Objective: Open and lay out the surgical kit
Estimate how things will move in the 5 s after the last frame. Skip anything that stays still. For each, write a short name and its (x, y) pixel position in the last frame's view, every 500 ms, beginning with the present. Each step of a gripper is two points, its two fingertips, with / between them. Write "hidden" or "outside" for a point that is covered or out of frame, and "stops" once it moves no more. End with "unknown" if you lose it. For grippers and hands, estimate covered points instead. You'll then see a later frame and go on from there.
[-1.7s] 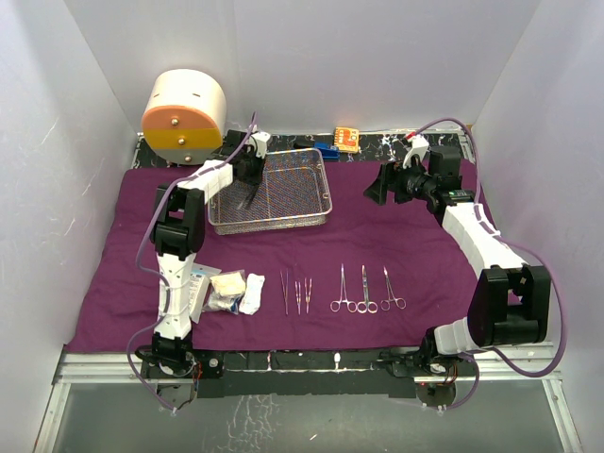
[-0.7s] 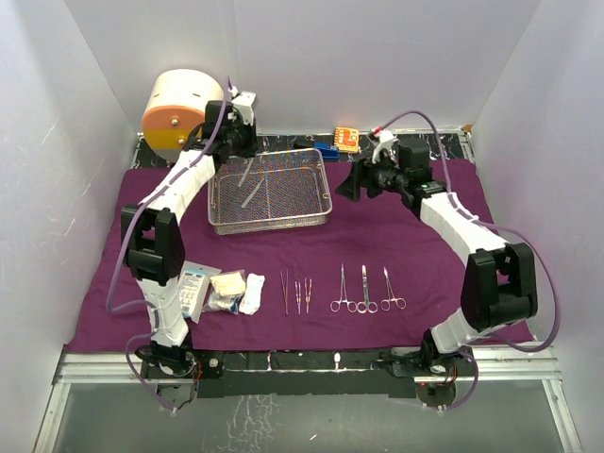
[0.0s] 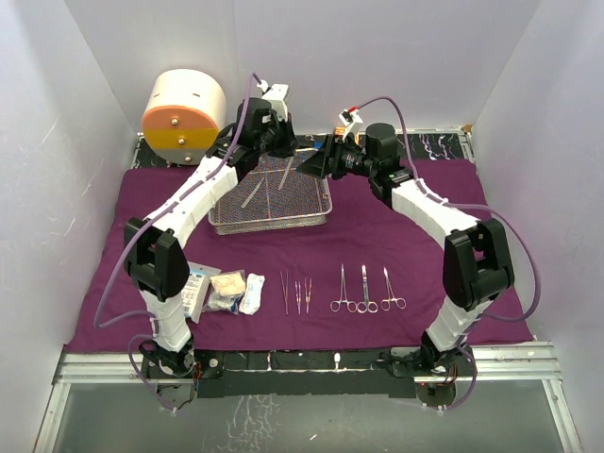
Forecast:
steel scalpel handle: (286, 173) (288, 174) (289, 175) (289, 176) (302, 186) (370, 210) (411, 243) (424, 274) (424, 279) stops
robot's left gripper: (297, 143)/(299, 143) (300, 144)/(301, 144) (301, 145)/(302, 145) (301, 146)/(302, 146) (299, 149)/(305, 150) (288, 149)/(311, 156) stops
robot's right gripper: (298, 167)/(308, 167) (292, 172)/(300, 173) (289, 168)/(295, 168) (288, 164)/(292, 165) (295, 168)/(296, 168) (372, 196)/(373, 196) (417, 247)/(419, 247) (420, 268)/(422, 268) (421, 277)/(422, 277) stops

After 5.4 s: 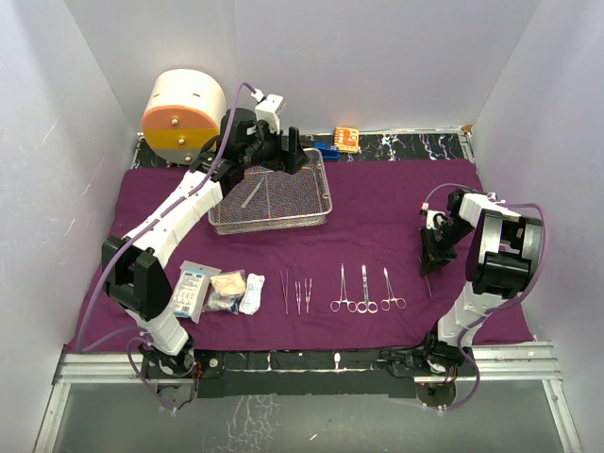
steel scalpel handle: (252, 193) (252, 193) (252, 193) (252, 193) (252, 193) (252, 193) (252, 193) (251, 193) (249, 181) (256, 165) (272, 165)
robot's left gripper: (286, 151)/(309, 158) (285, 151)/(309, 158) (285, 151)/(309, 159) (280, 161)/(306, 170) (255, 163)/(278, 172) (254, 176)/(268, 181) (260, 176)/(267, 179) (262, 177)/(264, 178) (261, 170)/(262, 170) (263, 126)/(265, 127) (281, 138)/(282, 138)
robot's right gripper: (422, 274)/(424, 274) (422, 275)/(425, 275) (425, 279)/(428, 279) (428, 249)/(434, 250) (394, 195)/(403, 192) (382, 204)/(389, 201) (380, 211)/(387, 208) (380, 212)/(387, 210) (356, 193)/(369, 185) (302, 170)/(316, 162) (280, 159)/(290, 156)

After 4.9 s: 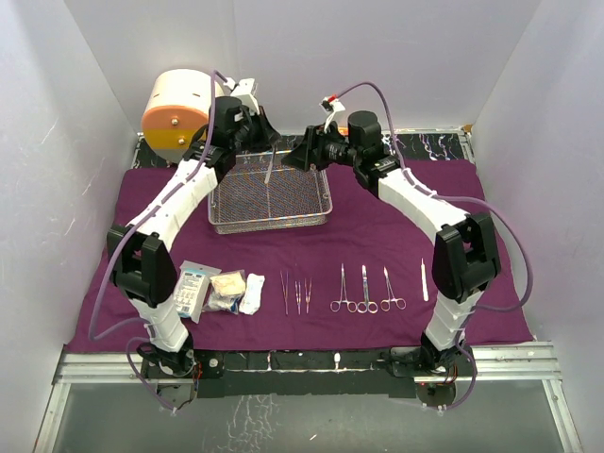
steel scalpel handle: (271, 164) (275, 168) (279, 172) (283, 174) (357, 191) (436, 245) (434, 272) (433, 271) (432, 273) (435, 273) (438, 275)
robot's left gripper: (278, 135)/(279, 135) (285, 140)/(286, 140) (286, 141)/(288, 141) (286, 142)/(288, 142) (272, 144)/(298, 150) (270, 154)/(296, 163) stops
robot's right gripper: (282, 160)/(294, 156) (278, 159)/(284, 159) (279, 157)/(283, 157) (281, 159)/(283, 159) (344, 181)/(346, 181) (432, 238)/(434, 237) (430, 265)/(432, 266) (431, 262)/(432, 263) (428, 267)/(430, 267) (429, 267)/(431, 267) (435, 270)/(437, 270)

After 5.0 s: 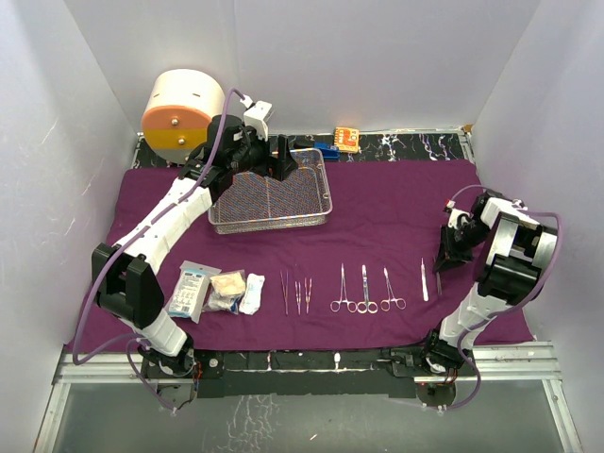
robot's right gripper: (435, 270)/(436, 270) (434, 274)/(436, 274) (431, 270)/(433, 271) (431, 270)/(432, 271) (431, 270)/(433, 271) (432, 271)/(433, 272) (434, 272)/(436, 272) (434, 271)/(436, 272) (438, 269)/(442, 270) (439, 260)/(443, 260) (436, 258)/(440, 258)

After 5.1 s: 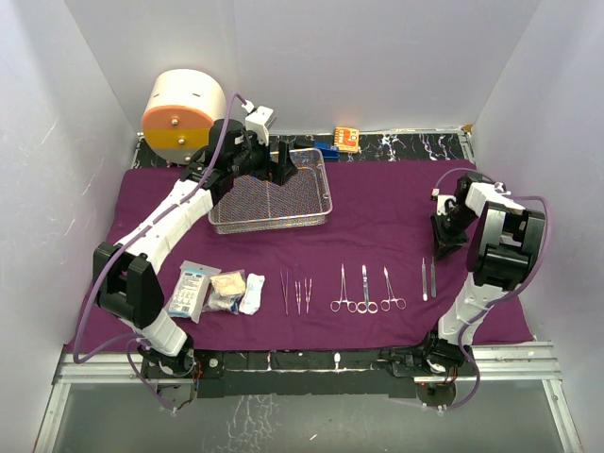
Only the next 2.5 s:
robot's left gripper: (272, 159)/(298, 170) (269, 160)/(295, 170) (225, 143)/(259, 151) (155, 137)/(195, 140) (153, 149)/(194, 153) (146, 158)/(187, 158)
robot's right gripper: (436, 258)/(440, 258) (444, 241)/(448, 241) (426, 181)/(432, 179) (418, 152)/(456, 149) (423, 153)/(465, 146) (424, 151)/(467, 144)

